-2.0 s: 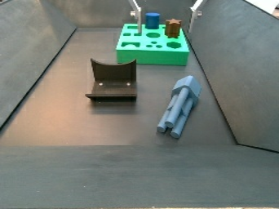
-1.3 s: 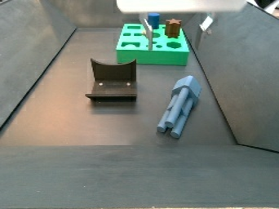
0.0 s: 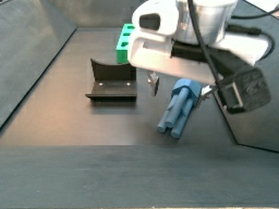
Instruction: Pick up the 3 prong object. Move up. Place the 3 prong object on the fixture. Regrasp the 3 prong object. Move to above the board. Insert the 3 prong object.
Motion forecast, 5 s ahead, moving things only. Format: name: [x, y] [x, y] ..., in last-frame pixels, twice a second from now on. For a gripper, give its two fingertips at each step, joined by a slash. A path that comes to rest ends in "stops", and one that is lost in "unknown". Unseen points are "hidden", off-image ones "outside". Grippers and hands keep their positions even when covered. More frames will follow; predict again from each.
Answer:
blue three-prong object: [180, 105] [180, 105] [180, 105] [180, 105] [181, 104] [184, 101] [187, 88] [192, 68] [198, 46] [184, 21] [160, 7]
gripper: [157, 94]/[194, 104] [160, 106]/[195, 116] [161, 110]/[194, 121] [171, 112]/[186, 116] [171, 111]/[186, 116] [173, 109]/[188, 114] [175, 96]/[191, 100] [177, 81]/[195, 86] [182, 59]/[203, 64] [172, 35]/[192, 39] [148, 15]/[166, 18]

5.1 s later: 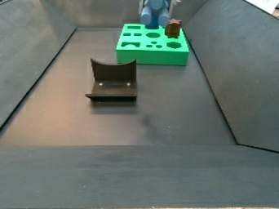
blue three-prong object: [156, 4] [146, 3] [131, 6] [116, 9] [110, 24] [112, 47] [113, 62] stops
gripper: [146, 14]/[164, 16] [137, 13]/[154, 15] [124, 19]/[141, 22] [104, 20]/[121, 21] [104, 23]/[120, 24] [105, 55]/[120, 55] [100, 72]/[125, 72] [93, 59]/[126, 58] [89, 35]/[125, 35] [88, 7]/[124, 6] outside

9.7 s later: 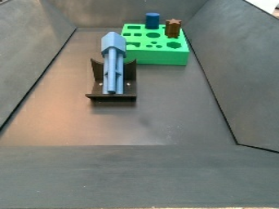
blue three-prong object: [113, 62] [113, 62] [113, 62] [113, 62] [116, 62] [115, 53] [114, 42] [110, 21] [106, 5] hidden hidden
gripper: outside outside [108, 17]/[143, 14] [107, 38]/[140, 36] [106, 54]/[137, 52] [112, 56]/[126, 55] [108, 38]/[123, 37] [103, 13]/[119, 11] outside outside outside

